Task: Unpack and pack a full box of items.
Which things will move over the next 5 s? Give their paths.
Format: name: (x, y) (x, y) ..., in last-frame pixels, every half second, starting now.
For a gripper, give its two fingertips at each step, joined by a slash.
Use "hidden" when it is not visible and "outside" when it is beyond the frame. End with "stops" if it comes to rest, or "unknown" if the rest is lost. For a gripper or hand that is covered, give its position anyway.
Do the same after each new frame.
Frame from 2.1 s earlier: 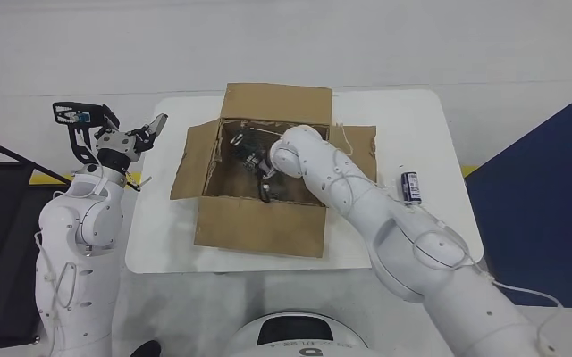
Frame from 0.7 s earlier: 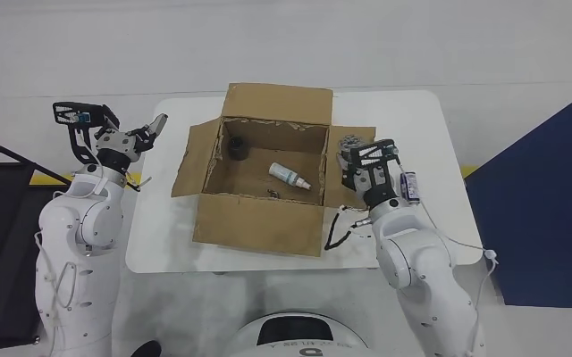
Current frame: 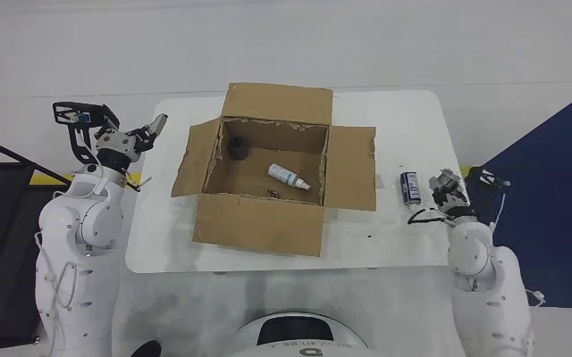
silver metal spool: (448, 180) (456, 186) (442, 187) (434, 190) (429, 191) (425, 190) (427, 191) hidden (429, 192) stops
robot's right gripper: (438, 179)/(447, 183) (448, 185)/(458, 189) (434, 186)/(444, 190) (427, 189)/(442, 196) (425, 188)/(445, 197) (423, 181)/(446, 192) (404, 154)/(436, 154) (366, 167)/(406, 149) (264, 181)/(299, 136) (263, 187)/(292, 148) (274, 188)/(302, 157)

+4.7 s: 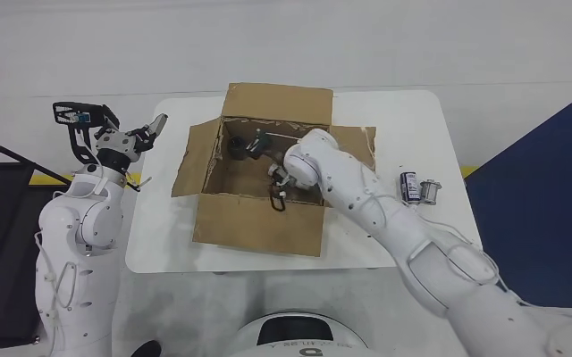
white squeeze bottle: (288, 177) (288, 178) (279, 165) (299, 144) (395, 133) (454, 182) (449, 204) (444, 206) stops
robot's right gripper: (268, 188)/(296, 153) (275, 186)/(297, 161) (269, 161)/(275, 155) (273, 135)/(281, 129) (387, 130)/(397, 130) (452, 177)/(459, 183) (446, 200)/(451, 206) (443, 195)/(455, 213) (441, 188)/(458, 214) (439, 184)/(460, 215) (451, 168)/(469, 201)

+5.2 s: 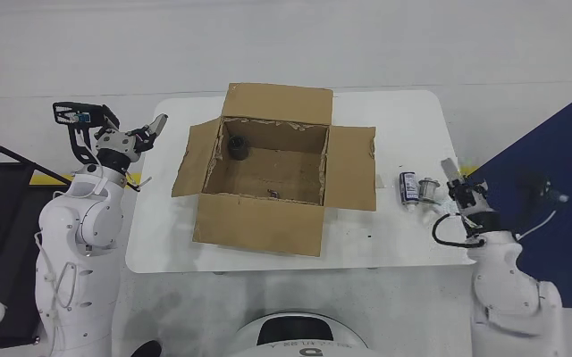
robot's right gripper: (444, 158)/(469, 178) (325, 149)/(366, 115) (309, 147)/(347, 109) (269, 163)/(302, 118) (261, 177)/(292, 140) (265, 179)/(298, 145) (268, 199)/(296, 166) (278, 212)/(302, 178) (277, 208)/(295, 177) (264, 184)/(278, 163) (259, 193)/(283, 156)

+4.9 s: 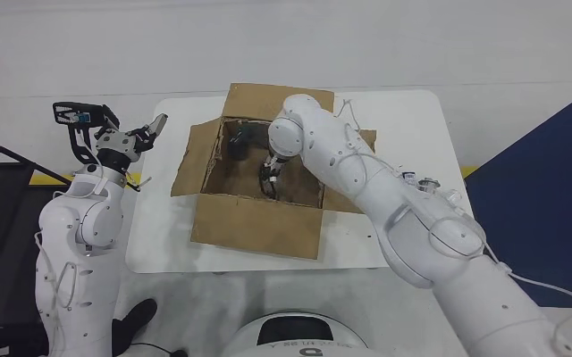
robot's right gripper: (258, 189)/(283, 153) (263, 199)/(278, 173) (267, 202)/(277, 184) (269, 201)/(277, 187) (266, 180)/(266, 179) (260, 183)/(264, 174) (261, 202)/(274, 171) (258, 201)/(268, 179) (258, 189)/(264, 178) (253, 169)/(253, 168) (253, 159)/(253, 158)

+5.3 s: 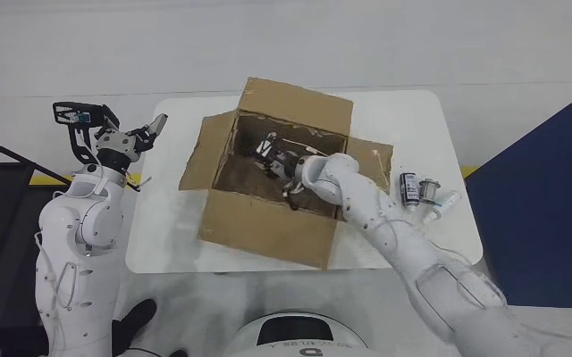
open cardboard box: (282, 171) (294, 171) stops
small metal fitting: hidden hidden (299, 151) (349, 176) (351, 175) (351, 175) (351, 175) (367, 174) (406, 171) (444, 168) (462, 205)
black cylinder: (248, 145) (267, 145) stops
robot's right gripper: (257, 159)/(258, 159) (264, 167)/(264, 166) (299, 148)/(300, 147) (352, 173)/(353, 173) (354, 172)/(355, 172) (354, 172)/(355, 172) (354, 172)/(355, 172) (354, 172)/(355, 172) (354, 172)/(355, 172) (443, 157)/(444, 157) (491, 206)/(492, 206)

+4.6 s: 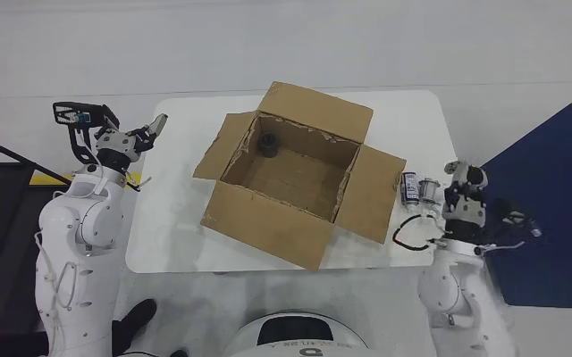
open cardboard box: (296, 173) (296, 173) (296, 173) (296, 173) (292, 172) (276, 166) (275, 166) (275, 166) (275, 166) (279, 167) (283, 167)
small metal fitting: (452, 168) (465, 214) (452, 220) (447, 220) hidden (447, 220) stops
black cylinder: (268, 145) (268, 145) (268, 145) (268, 145) (266, 144) (259, 139) stops
robot's left gripper: (108, 111)/(168, 118) (108, 111)/(168, 118) (108, 111)/(168, 118) (108, 111)/(168, 118) (108, 111)/(168, 118) (108, 111)/(168, 118) (108, 111)/(168, 118) (108, 112)/(169, 118) (139, 112)/(192, 121) (159, 125)/(205, 139) (190, 161)/(220, 191)
robot's right gripper: (470, 163)/(470, 164) (479, 208)/(479, 209) (464, 214)/(464, 214) (452, 196)/(483, 219) (354, 189)/(393, 185) (298, 179)/(335, 170) (316, 171)/(375, 159) (292, 170)/(343, 151) (227, 158)/(278, 147) (225, 157)/(276, 146) (222, 161)/(273, 150)

